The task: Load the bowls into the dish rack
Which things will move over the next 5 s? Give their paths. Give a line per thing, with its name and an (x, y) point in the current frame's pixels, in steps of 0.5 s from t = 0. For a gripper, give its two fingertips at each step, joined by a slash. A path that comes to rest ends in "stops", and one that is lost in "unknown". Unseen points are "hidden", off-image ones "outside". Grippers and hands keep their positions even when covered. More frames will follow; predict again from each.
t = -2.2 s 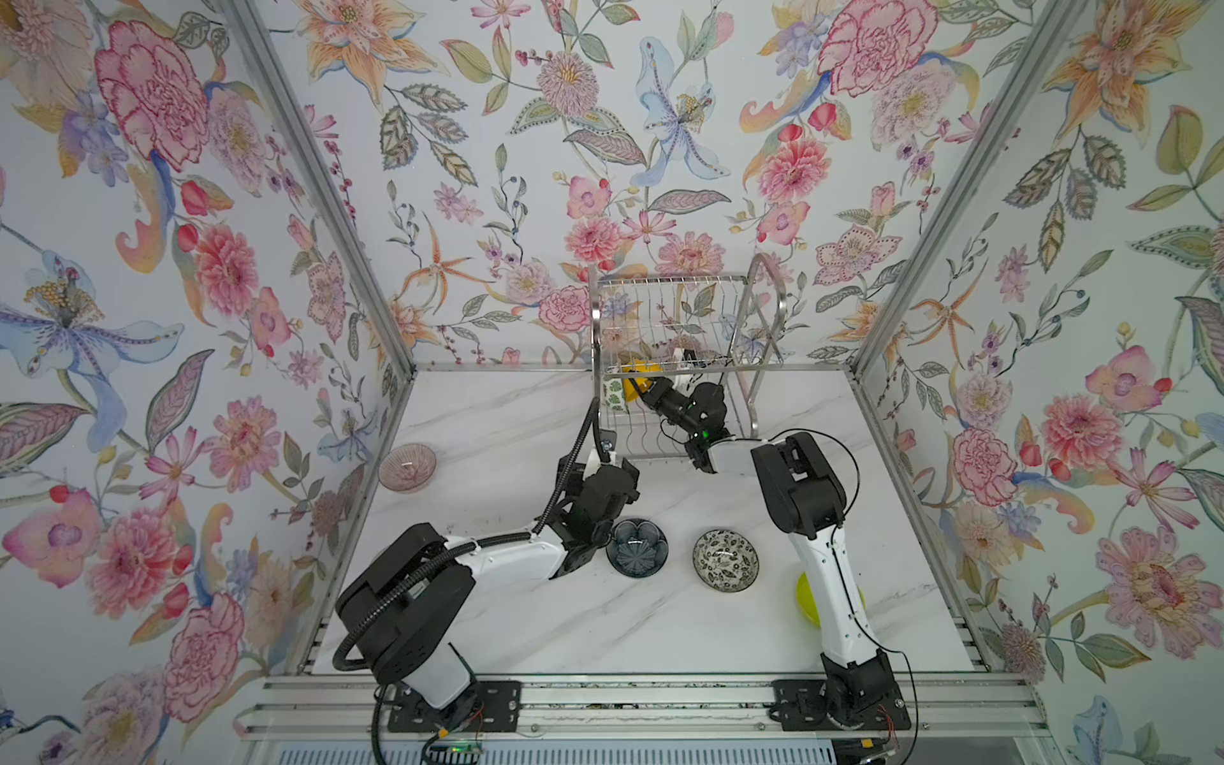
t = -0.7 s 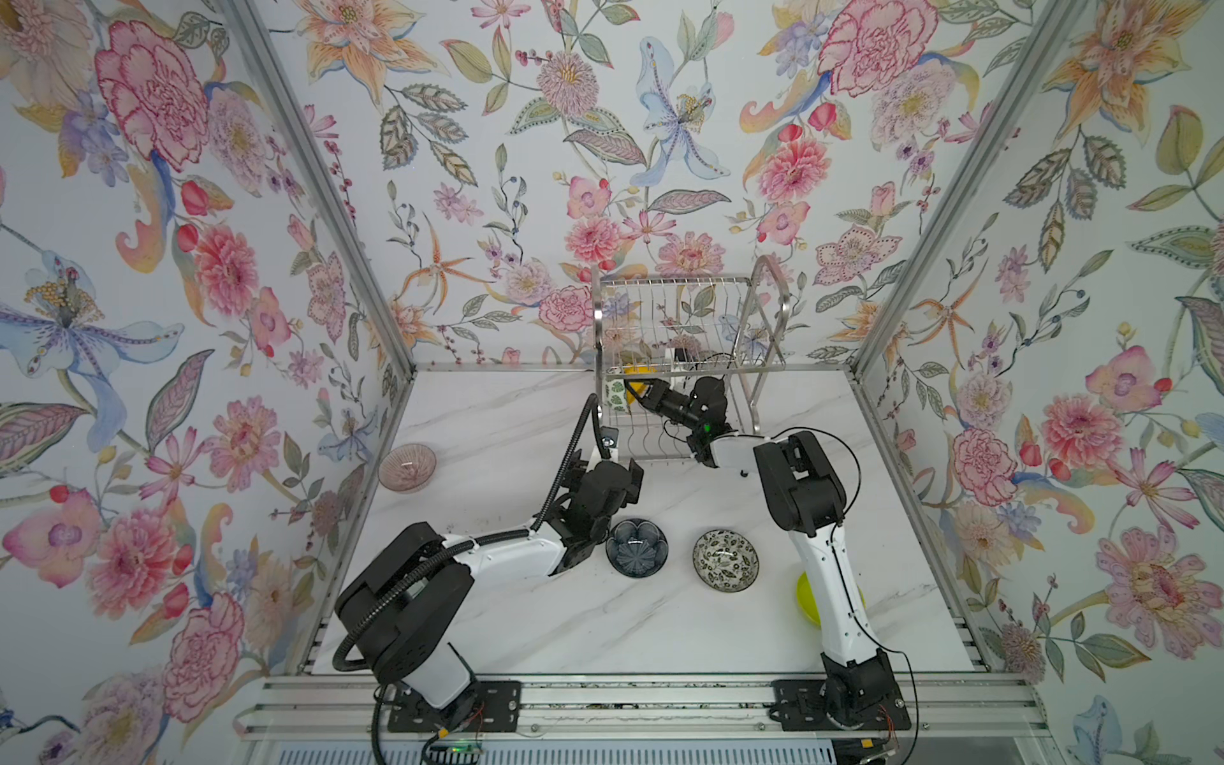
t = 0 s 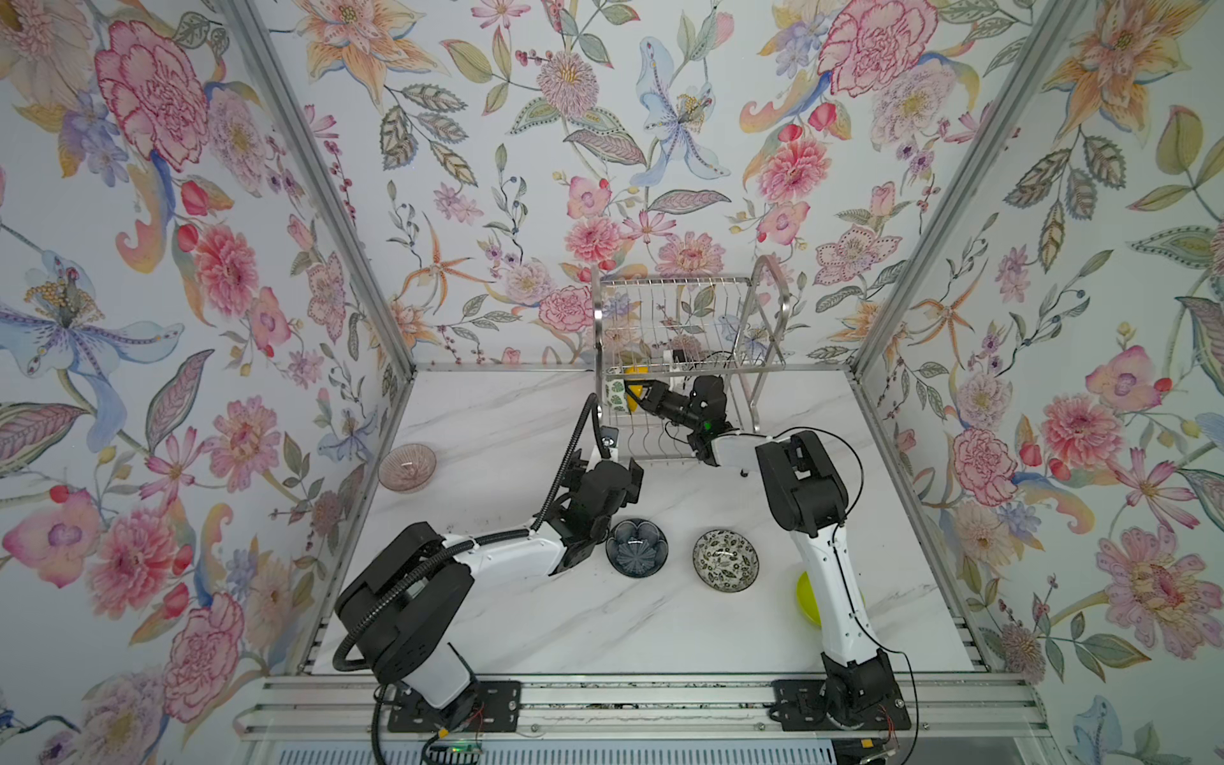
robot's left gripper: (581, 451)/(630, 460) (581, 451)/(630, 460) (581, 451)/(630, 460) (581, 451)/(630, 460) (581, 451)/(630, 460) (581, 451)/(630, 460) (580, 448)/(629, 456) (574, 439)/(626, 445) (569, 435)/(622, 438) (551, 443)/(605, 438) (586, 458)/(641, 466)
robot's right gripper: (623, 383)/(626, 385) (623, 384)/(626, 386) (623, 384)/(627, 388) (624, 383)/(630, 387) (627, 383)/(634, 389) (629, 379)/(639, 386) (634, 383)/(649, 393) (647, 387)/(665, 397) (659, 399)/(683, 408) (660, 413)/(694, 418) (696, 442)/(736, 455)

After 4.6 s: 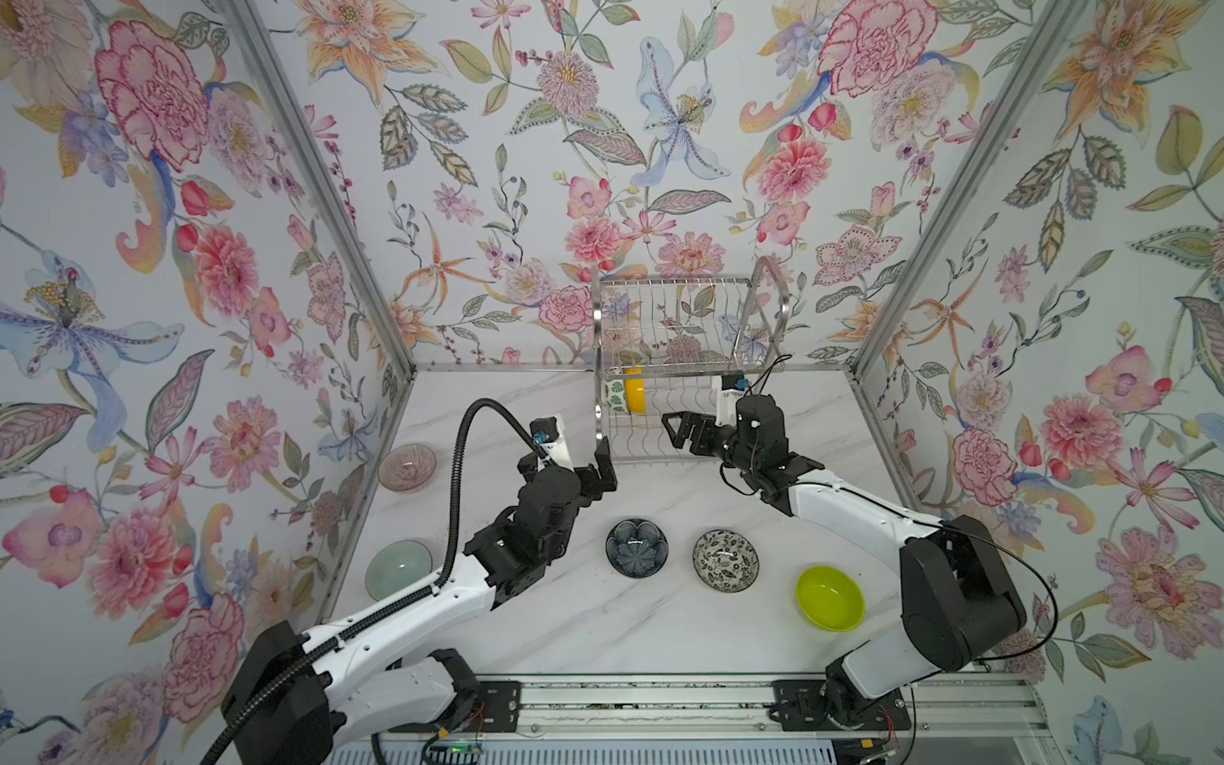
lime green bowl: (828, 597) (828, 597) (828, 597) (826, 591) (817, 564) (807, 537) (794, 519) (784, 512) stops
robot's left gripper: (554, 445)/(608, 441) (593, 457)/(648, 468) (653, 467)/(706, 492) (667, 470)/(718, 498) (661, 479)/(711, 507) (661, 479)/(711, 507) (643, 481)/(692, 504) (657, 488)/(704, 513) (675, 487)/(721, 515) (690, 487)/(736, 513) (682, 498)/(728, 522)
robot's right gripper: (664, 417)/(699, 422) (710, 449)/(752, 465) (783, 504)/(827, 535) (790, 555)/(824, 585) (801, 568)/(811, 576) (792, 526)/(794, 528) (763, 499)/(766, 501) (744, 506)/(758, 511) (771, 461)/(812, 485) (797, 504)/(826, 528) (791, 526)/(802, 536)

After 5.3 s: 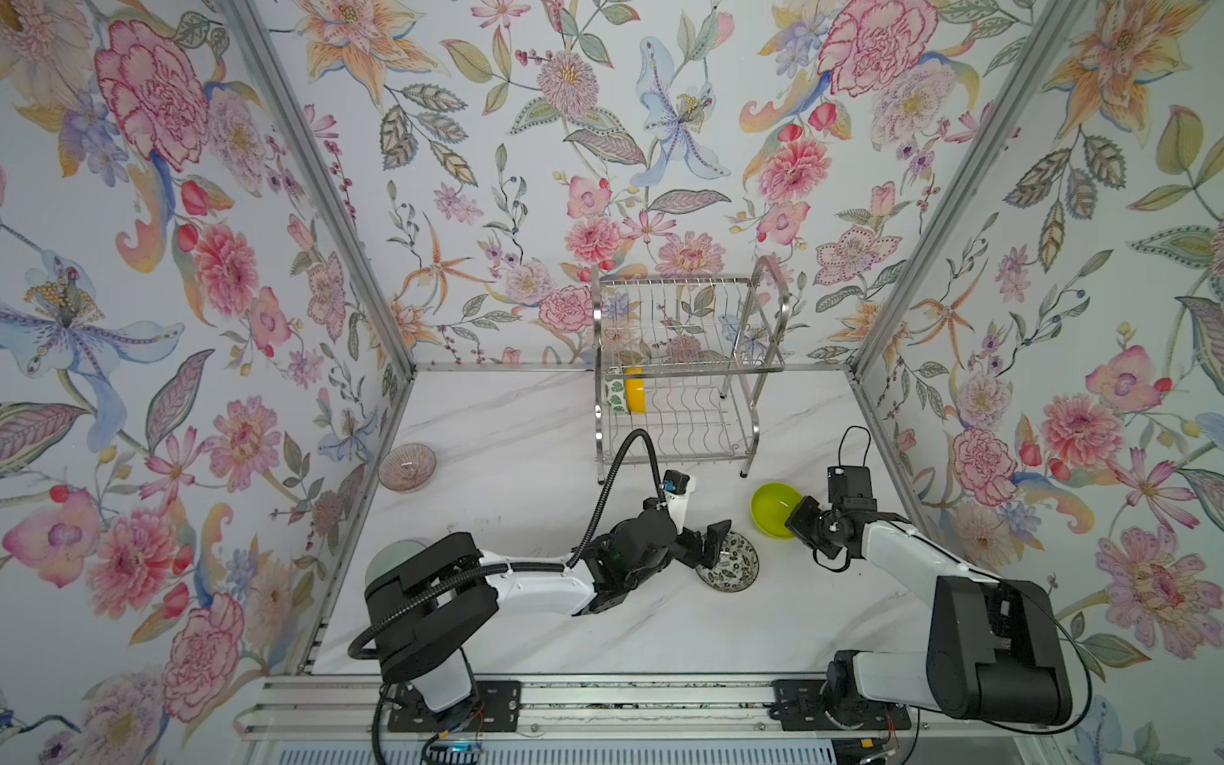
lime green bowl: (778, 509) (773, 459) (703, 450) (661, 447) (649, 453) (632, 454) (611, 444) (593, 435) (608, 446) (626, 455) (649, 444)
robot's left gripper: (685, 503)/(730, 524) (675, 475)/(726, 495) (629, 449)/(675, 452) (613, 459)/(641, 455) (621, 453)/(633, 450) (605, 459)/(610, 457) (590, 451)/(594, 449) (566, 442)/(570, 440) (587, 449)/(592, 447) (591, 455)/(596, 455) (616, 445)/(620, 445)
robot's right gripper: (792, 525)/(794, 526) (788, 467)/(790, 468) (721, 439)/(723, 439) (677, 427)/(679, 426) (665, 440)/(667, 440) (646, 446)/(661, 441) (639, 453)/(674, 448) (666, 432)/(696, 447) (693, 395)/(713, 430) (690, 414)/(701, 455) (689, 406)/(685, 450)

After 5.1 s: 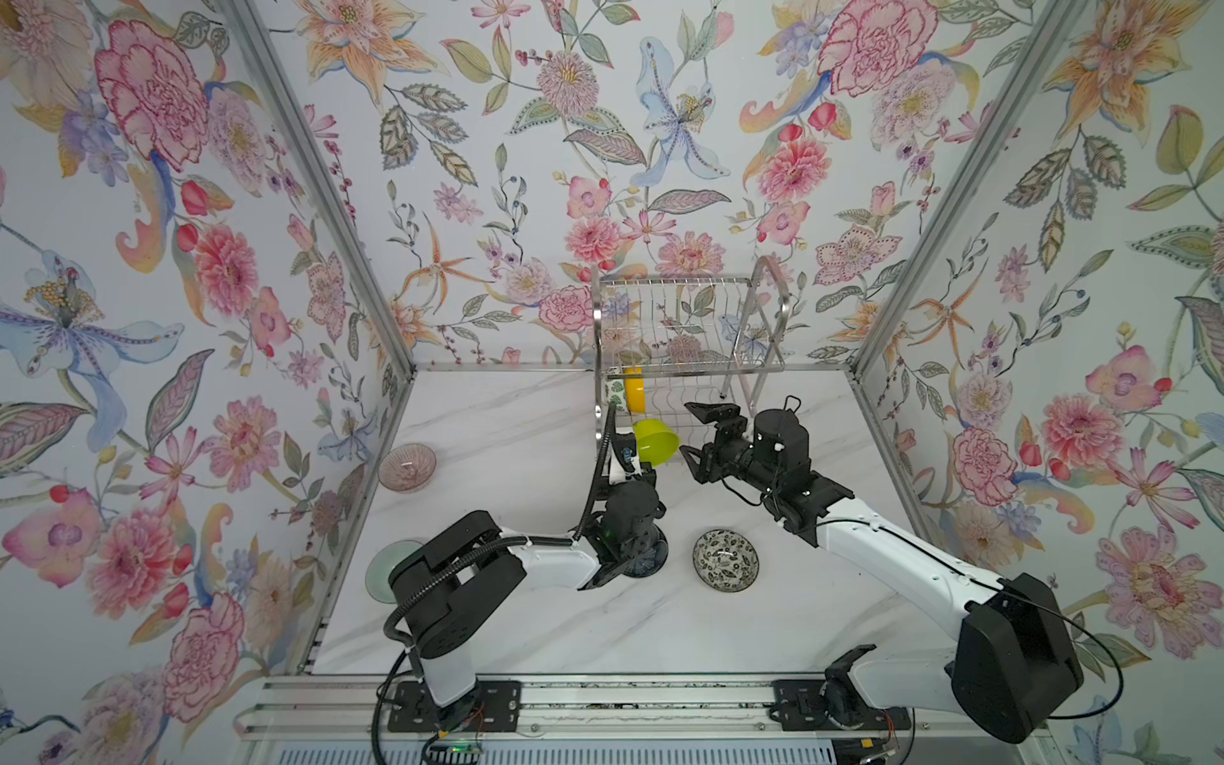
lime green bowl: (654, 442) (659, 447) (662, 449) (664, 449) (667, 455) (674, 456) (708, 449) (713, 429) (704, 418) (697, 413) (690, 405)
robot's left gripper: (618, 443)/(623, 442) (625, 446)/(629, 446) (630, 448)/(634, 448) (630, 449)/(634, 448) (628, 455)/(646, 455) (613, 455)/(660, 455) (609, 442)/(664, 446) (608, 445)/(656, 445) (627, 458)/(669, 451) stops
robot's right gripper: (687, 405)/(681, 445) (668, 412)/(662, 437) (660, 422)/(657, 432) (659, 424)/(658, 427) (665, 431)/(664, 434) (677, 429)/(676, 432) (712, 427)/(711, 429) (713, 409)/(712, 410) (696, 404)/(696, 406) (688, 397)/(688, 399) (686, 386)/(685, 387)

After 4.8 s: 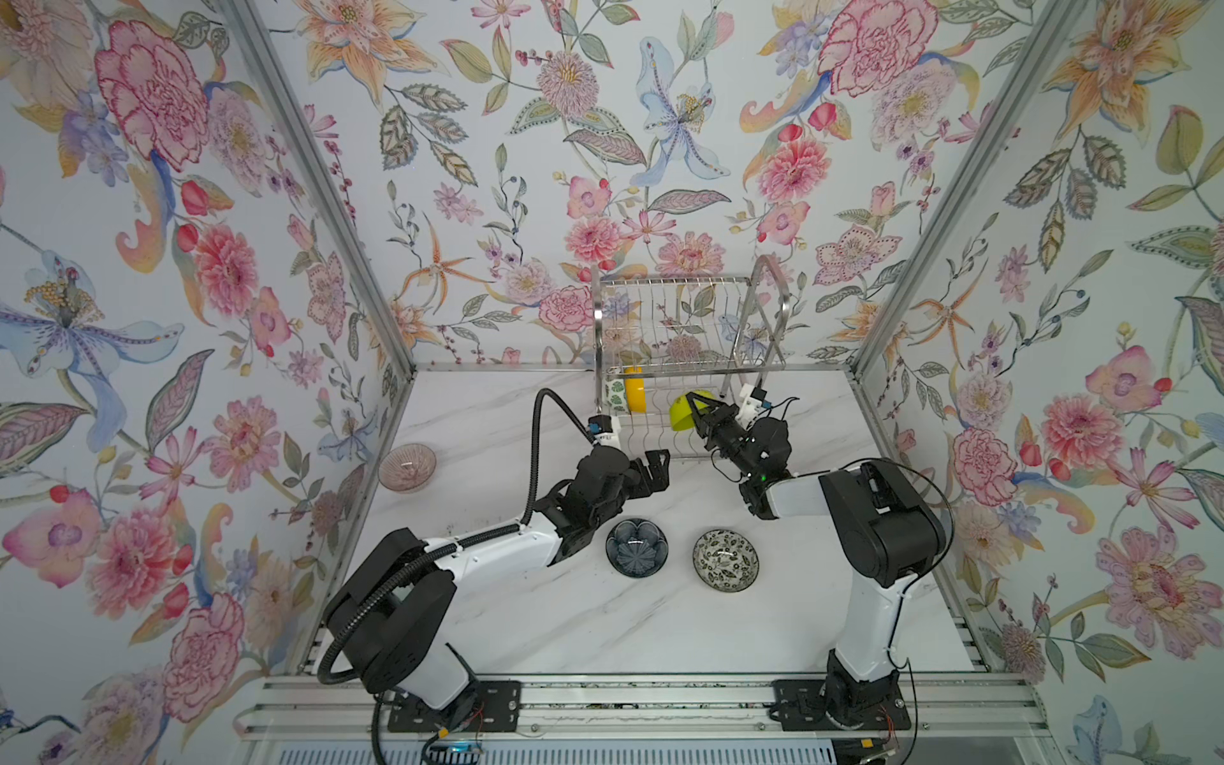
lime green bowl: (694, 411) (685, 398) (674, 395) (670, 387) (662, 383) stops
robot's left gripper: (625, 461)/(668, 453) (620, 462)/(662, 454) (611, 465)/(653, 456) (600, 461)/(642, 451) (595, 462)/(636, 451) stops
robot's right gripper: (688, 394)/(688, 396) (682, 380)/(682, 382) (672, 372)/(672, 374) (668, 366)/(668, 368) (655, 360)/(656, 361) (651, 364)/(651, 365) (651, 365)/(651, 367) (653, 366)/(653, 367) (650, 368)/(650, 370) (649, 372)/(649, 374) (644, 376)/(645, 379)

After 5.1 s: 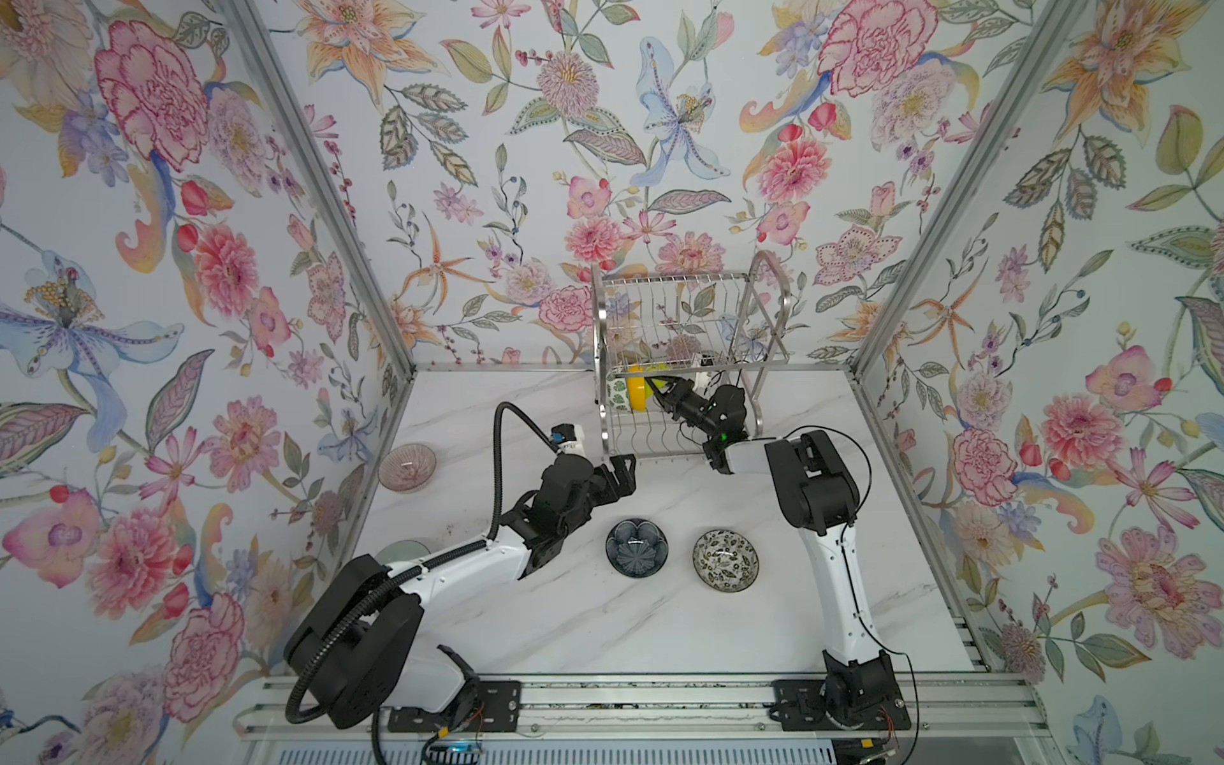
robot's left gripper: (592, 469)/(633, 458) (592, 469)/(633, 458) (592, 469)/(633, 458) (593, 469)/(633, 458) (593, 469)/(633, 458) (593, 469)/(633, 458) (593, 470)/(633, 458) (594, 470)/(634, 458) (595, 470)/(635, 458) (594, 474)/(636, 462) (559, 475)/(608, 467)
robot's right gripper: (645, 377)/(646, 379) (645, 377)/(646, 380) (644, 375)/(646, 380) (644, 375)/(646, 381) (644, 376)/(647, 383) (645, 377)/(648, 386) (647, 376)/(650, 385) (648, 373)/(653, 383) (655, 375)/(665, 389) (665, 388)/(679, 405) (672, 411)/(692, 424)

